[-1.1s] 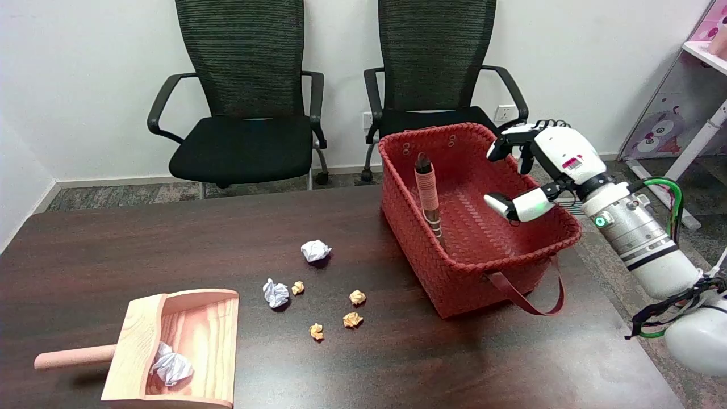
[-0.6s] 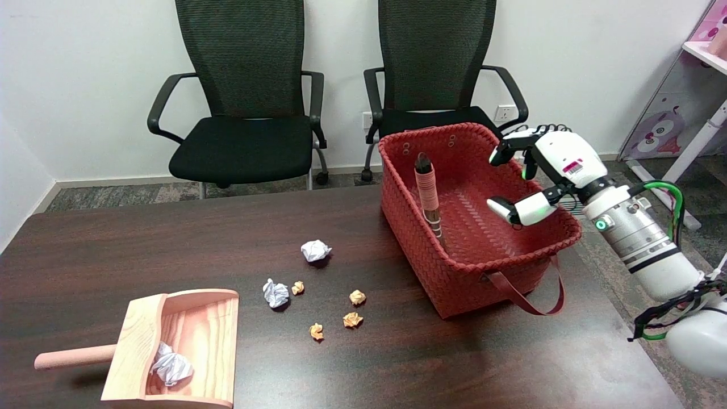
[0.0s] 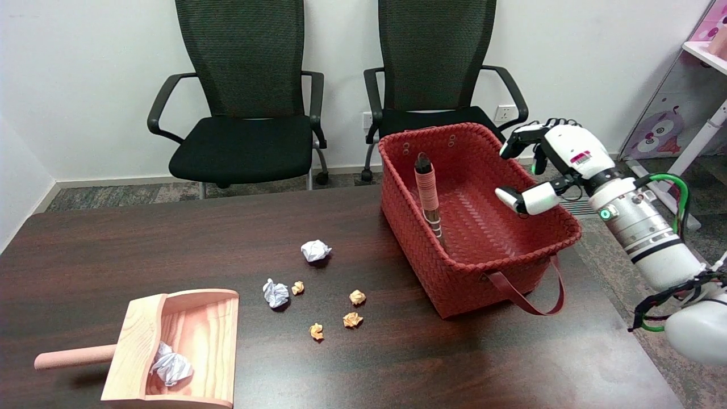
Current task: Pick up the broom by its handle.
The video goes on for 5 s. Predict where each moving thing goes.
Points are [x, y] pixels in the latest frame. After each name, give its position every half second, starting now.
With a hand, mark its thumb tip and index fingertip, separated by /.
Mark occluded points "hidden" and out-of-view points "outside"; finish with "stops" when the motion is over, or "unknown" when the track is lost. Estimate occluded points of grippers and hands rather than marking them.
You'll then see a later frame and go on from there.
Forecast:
white five-fingered robot hand: [498, 191]/[503, 156] [484, 206]/[475, 143] [475, 209]/[454, 141] [466, 212]/[433, 140] [435, 208]/[402, 143] [413, 207]/[383, 152] [397, 204]/[381, 173] [390, 201]/[393, 184] [388, 197]/[401, 183] [389, 192]/[401, 181] [389, 180]/[406, 172]

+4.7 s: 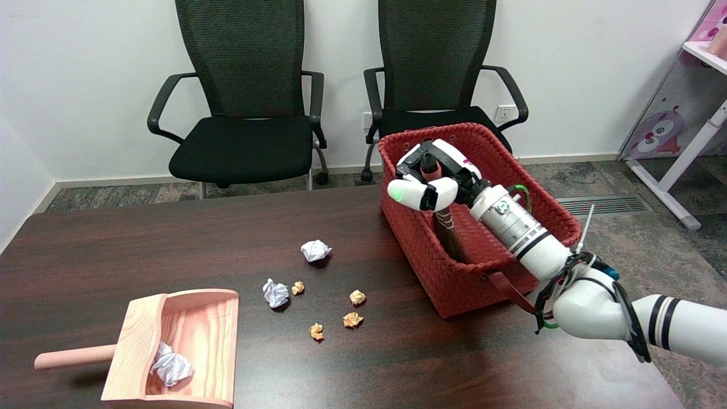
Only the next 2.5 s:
small straw broom with pink handle: [445, 219] [445, 212] [448, 192] [451, 169] [446, 140] [441, 117]
white five-fingered robot hand: [390, 189]/[403, 178] [389, 175]/[408, 168] [392, 137]/[411, 136] [394, 99]/[413, 103] [390, 56]/[409, 62] [385, 19]/[406, 27]

